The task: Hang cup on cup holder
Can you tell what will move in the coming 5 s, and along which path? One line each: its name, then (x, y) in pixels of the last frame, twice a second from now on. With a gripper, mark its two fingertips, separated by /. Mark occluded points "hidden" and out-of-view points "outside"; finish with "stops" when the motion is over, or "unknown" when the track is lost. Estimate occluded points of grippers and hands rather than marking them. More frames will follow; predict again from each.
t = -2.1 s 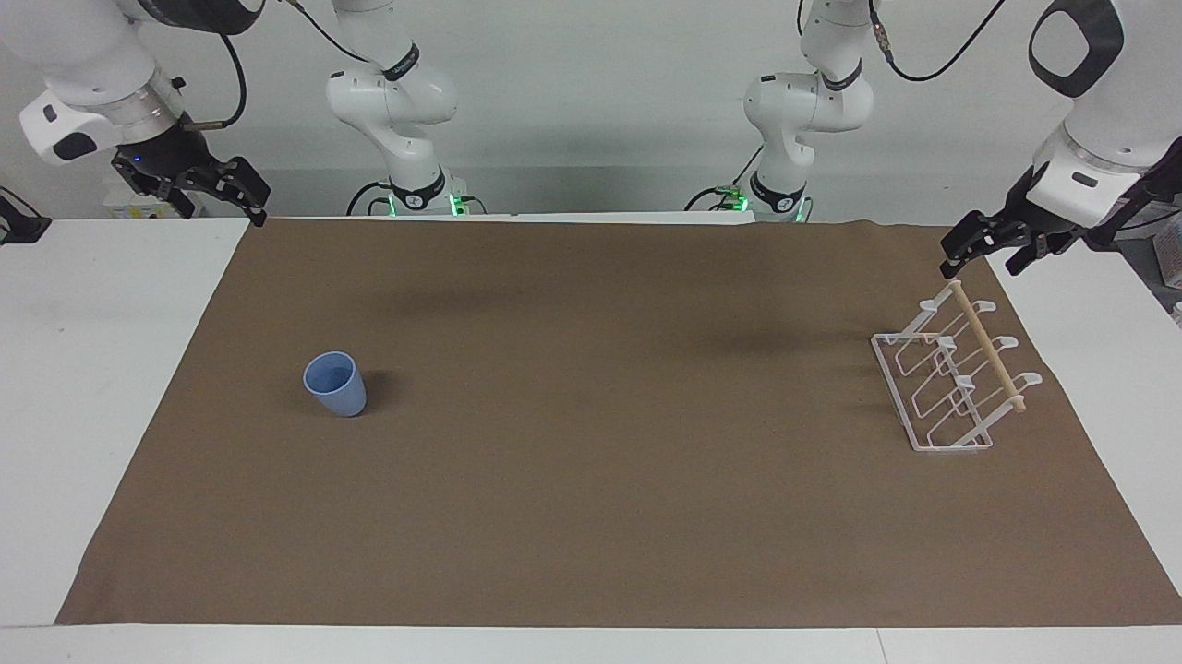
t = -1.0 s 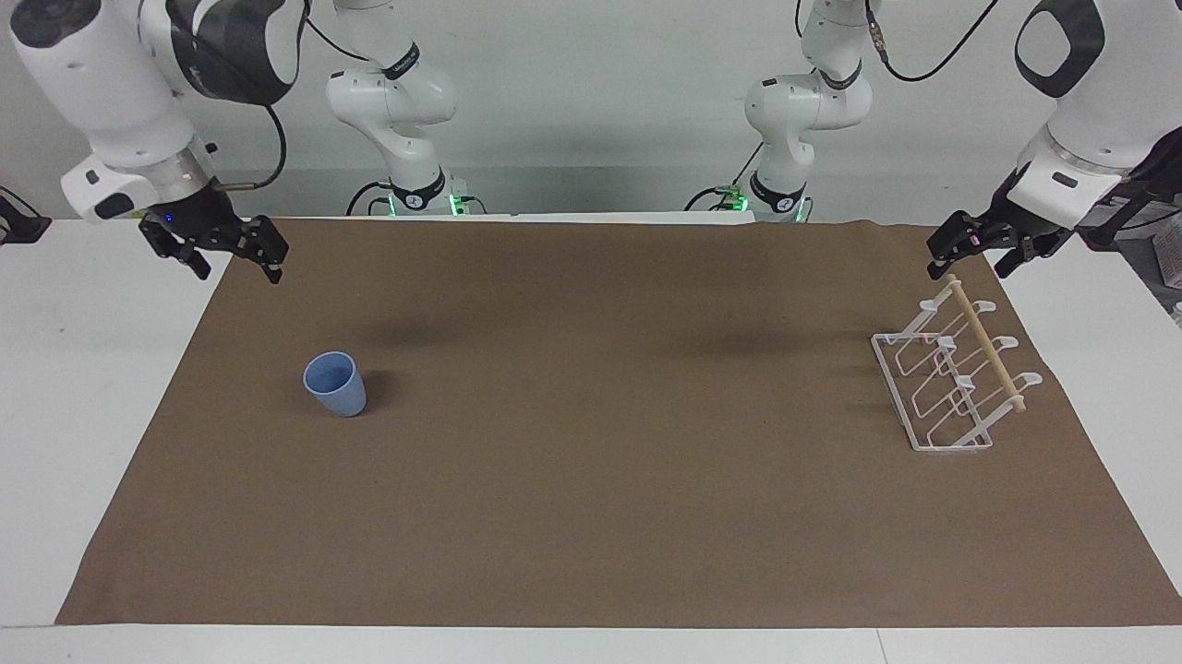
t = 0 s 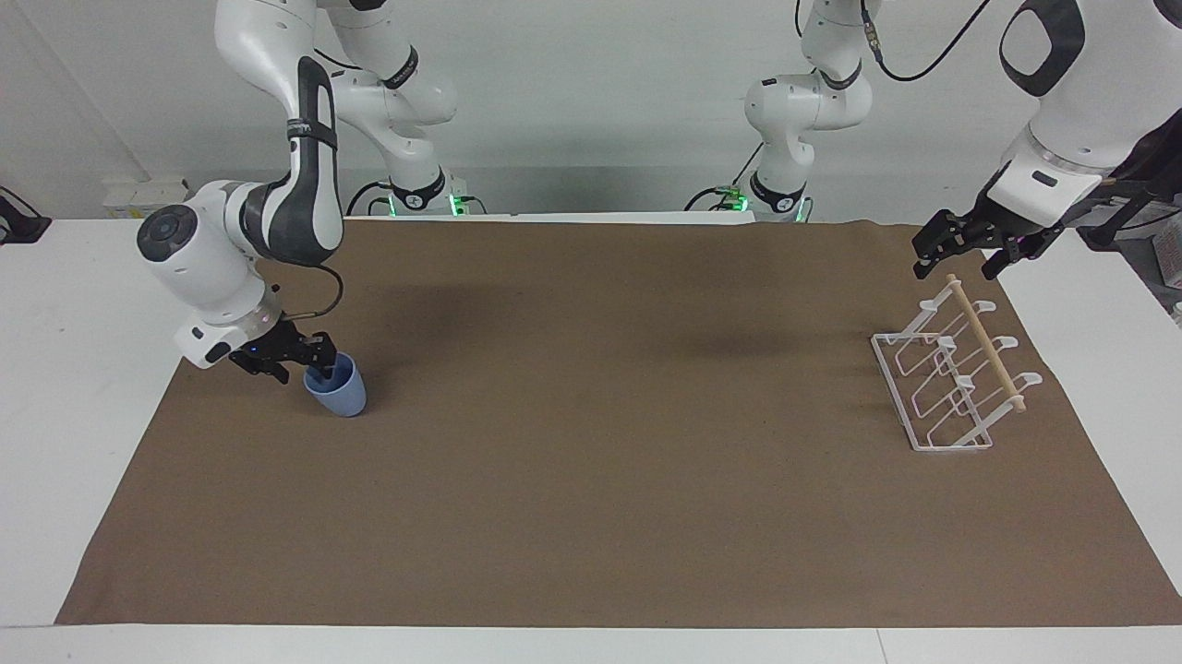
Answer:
blue plastic cup: (334, 384) (336, 376) (362, 360) (520, 317) (604, 276) (660, 270) (663, 271) (661, 272) (659, 273) (659, 273) (681, 282)
robot's left gripper: (925, 271)/(988, 271) (922, 271)/(986, 271) (923, 271)/(987, 271) (916, 267)/(981, 268) (853, 303)/(899, 290) (771, 322)/(779, 283) (696, 306)/(698, 258) (677, 303)/(678, 254) (659, 304)/(658, 256) stops
robot's right gripper: (286, 379)/(330, 374) (312, 379)/(319, 378) (335, 366)/(338, 365) (496, 323)/(498, 323) (589, 275)/(591, 275) (639, 269)/(641, 269) (642, 270)/(644, 270) (642, 271)/(644, 271) (641, 273)/(643, 273) (640, 274)/(642, 274) (624, 270)/(645, 270)

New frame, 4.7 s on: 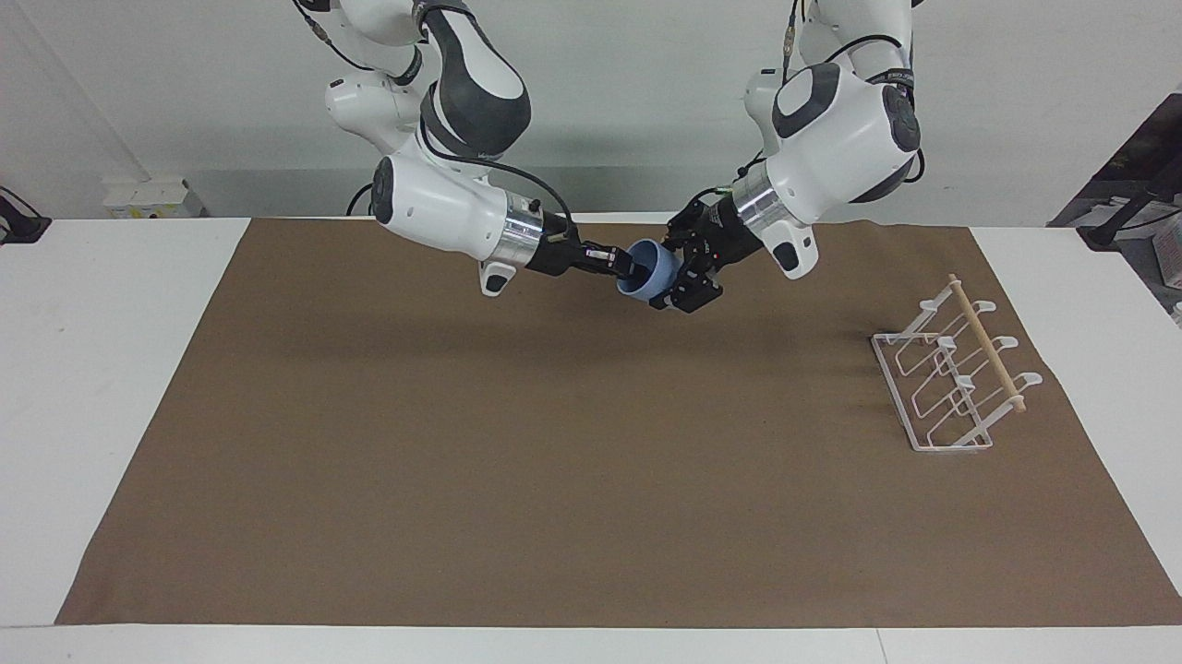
blue plastic cup: (659, 273) (694, 288) (804, 309) (959, 334) (1024, 362) (1012, 373) (998, 374) (994, 384) (995, 390) (953, 404) (944, 402)
robot's left gripper: (656, 304)/(653, 262) (673, 314)/(667, 272) (794, 338)/(788, 297) (972, 361)/(960, 317) (1044, 403)/(1035, 354) (1003, 404)/(996, 358) (998, 403)/(992, 357) (993, 413)/(989, 368) (994, 419)/(991, 373) (1001, 421)/(997, 367) (1032, 400)/(1030, 340)
robot's right gripper: (639, 274)/(643, 274) (576, 273)/(606, 272) (421, 300)/(467, 298) (277, 272)/(340, 278) (228, 209)/(298, 218) stops

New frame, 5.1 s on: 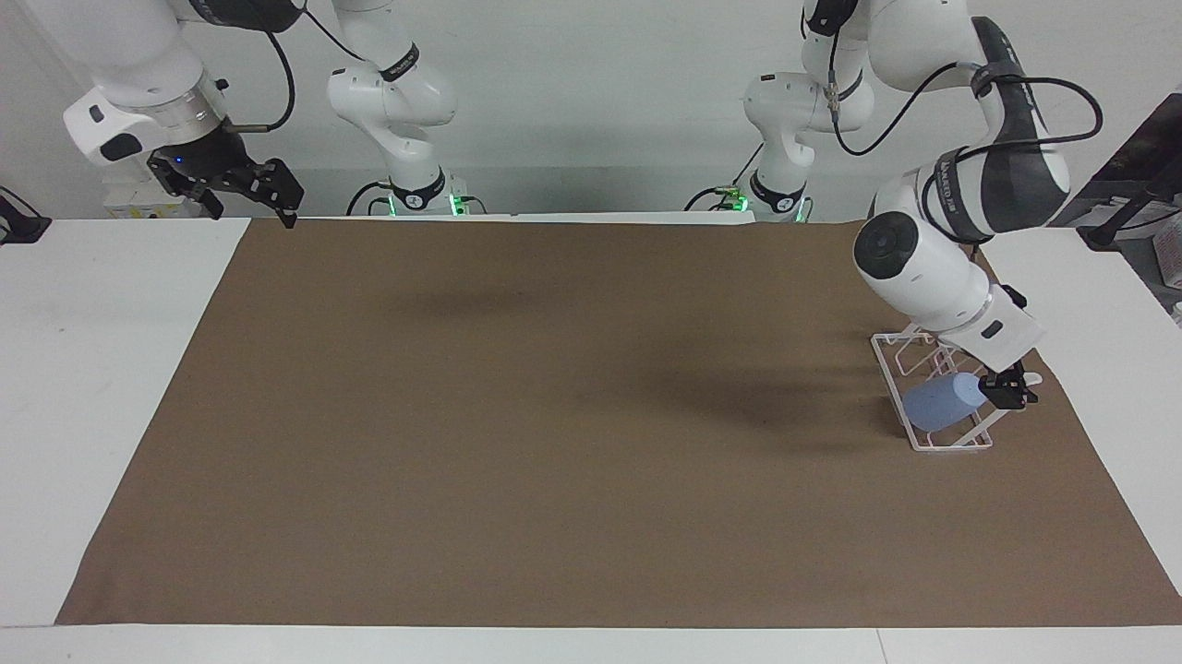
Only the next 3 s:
robot's left gripper: (1034, 397)/(1033, 337) (998, 366)/(1020, 313) (954, 316)/(1003, 286) (935, 295)/(999, 291) (938, 279)/(1004, 275) (923, 276)/(985, 272) (922, 270)/(984, 266)

